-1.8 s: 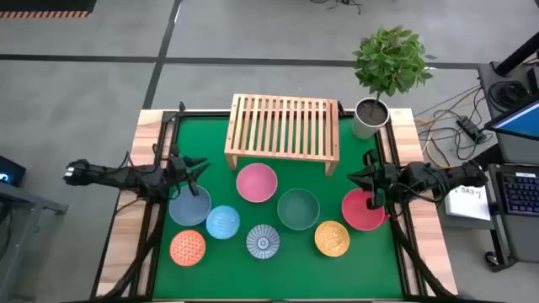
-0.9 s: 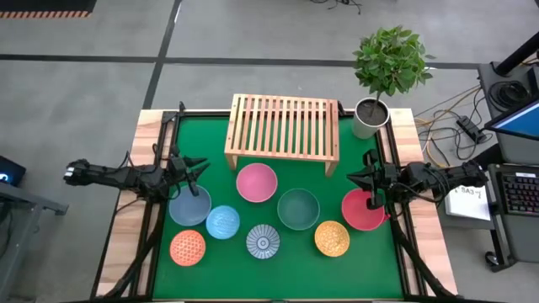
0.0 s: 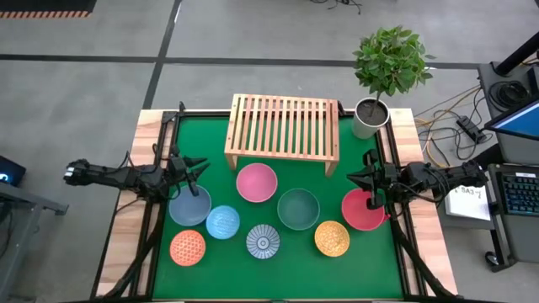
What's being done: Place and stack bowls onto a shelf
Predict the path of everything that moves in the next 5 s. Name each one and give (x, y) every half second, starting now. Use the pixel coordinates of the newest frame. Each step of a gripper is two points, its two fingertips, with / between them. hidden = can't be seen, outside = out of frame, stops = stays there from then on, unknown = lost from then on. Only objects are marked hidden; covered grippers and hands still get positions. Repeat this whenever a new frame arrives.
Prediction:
robot's right gripper: (342, 179)/(342, 179) (342, 179)/(342, 179) (342, 179)/(342, 179) (345, 185)/(345, 184) (338, 201)/(338, 200) (320, 210)/(320, 209) (311, 216)/(311, 215) (310, 215)/(310, 215) (294, 221)/(294, 220) (289, 224)/(289, 221) (293, 233)/(293, 223)

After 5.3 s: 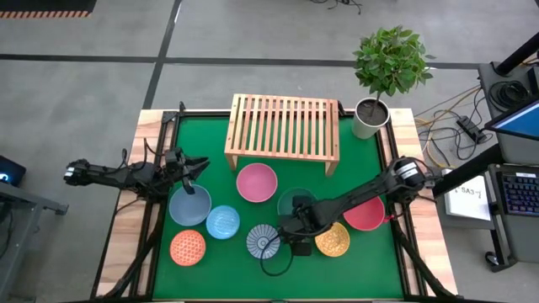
dark green bowl: (298, 209) (284, 187) (266, 135) (262, 116) (258, 119) stops
robot's right gripper: (293, 229)/(293, 227) (285, 223)/(285, 222) (264, 148)/(264, 148) (259, 136)/(259, 136) (259, 138)/(259, 135) (262, 145)/(264, 136) (290, 225)/(294, 218) (317, 248)/(323, 243) (316, 246)/(320, 242) (314, 243)/(314, 243) (302, 242)/(302, 242)

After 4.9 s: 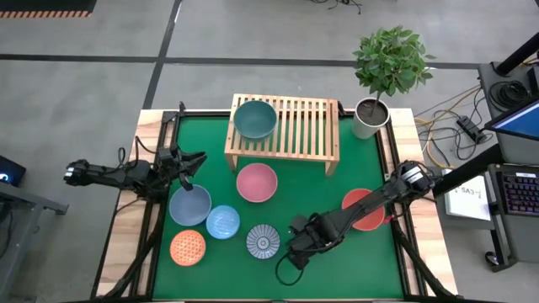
yellow patterned bowl: hidden (298, 242) (298, 241) (298, 241) (292, 242) (300, 226) (302, 167) (309, 122) stops
robot's left gripper: (205, 153)/(206, 156) (205, 152)/(206, 155) (205, 152)/(206, 155) (205, 152)/(206, 155) (205, 152)/(206, 155) (204, 152)/(205, 155) (204, 152)/(205, 155) (204, 152)/(205, 155) (204, 152)/(205, 155) (203, 151)/(204, 154) (193, 157)/(191, 160)
robot's right gripper: (306, 245)/(306, 245) (301, 240)/(301, 240) (291, 260)/(292, 257) (289, 264)/(290, 256) (287, 263)/(288, 261) (295, 249)/(295, 248) (295, 179)/(295, 179) (301, 139)/(301, 139) (301, 135)/(301, 134) (305, 136)/(306, 130) (317, 180)/(317, 176)

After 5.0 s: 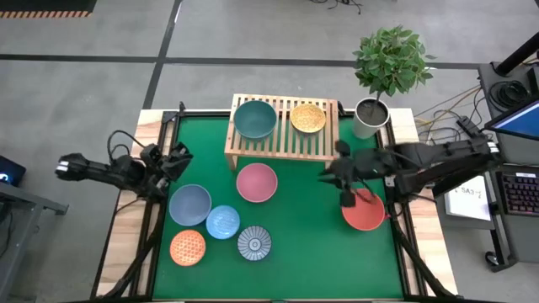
large slate blue bowl: (190, 205) (190, 205) (190, 205) (190, 205) (190, 205) (190, 205) (188, 203) (188, 197) (210, 162) (236, 119) (248, 103)
robot's left gripper: (193, 157)/(191, 160) (227, 181)/(225, 184) (243, 211)/(244, 213) (222, 217)/(224, 220) (201, 216)/(207, 223) (197, 217)/(203, 224) (199, 216)/(202, 219) (201, 216)/(201, 217) (225, 195)/(225, 195) (244, 136)/(244, 136) (248, 124)/(248, 124)
robot's right gripper: (317, 180)/(317, 176) (324, 194)/(323, 190) (327, 195)/(326, 192) (331, 193)/(330, 189) (331, 195)/(330, 192) stops

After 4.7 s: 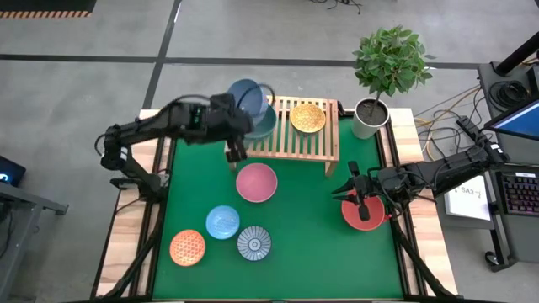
large slate blue bowl: (247, 102) (248, 104) (250, 106) (252, 110) (254, 115) stops
robot's left gripper: (247, 126)/(247, 126) (249, 125)/(249, 125) (250, 126)/(250, 126) (250, 123)/(251, 128) (252, 125)/(254, 134) (258, 117)/(260, 120) (261, 122)/(262, 125) (261, 128)/(262, 130) (262, 130)/(263, 133) (262, 137)/(263, 139) (259, 161)/(259, 163)

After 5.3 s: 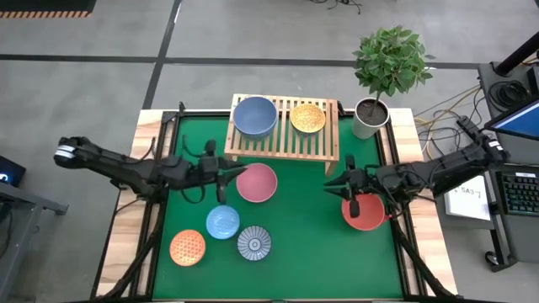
robot's left gripper: (246, 164)/(247, 167) (232, 159)/(233, 161) (228, 156)/(229, 159) (226, 156)/(227, 158) (226, 156)/(227, 158) (226, 156)/(227, 159) (228, 158)/(228, 160) (228, 185)/(228, 187) (227, 176)/(227, 179) stops
robot's right gripper: (322, 188)/(322, 185) (294, 154)/(296, 151) (271, 123)/(272, 122) (272, 122)/(272, 122) (272, 121)/(272, 121) (279, 142)/(279, 142) (303, 218)/(303, 218) (311, 218)/(311, 218) (335, 211)/(335, 211) (333, 214)/(337, 210) (312, 221)/(315, 215)

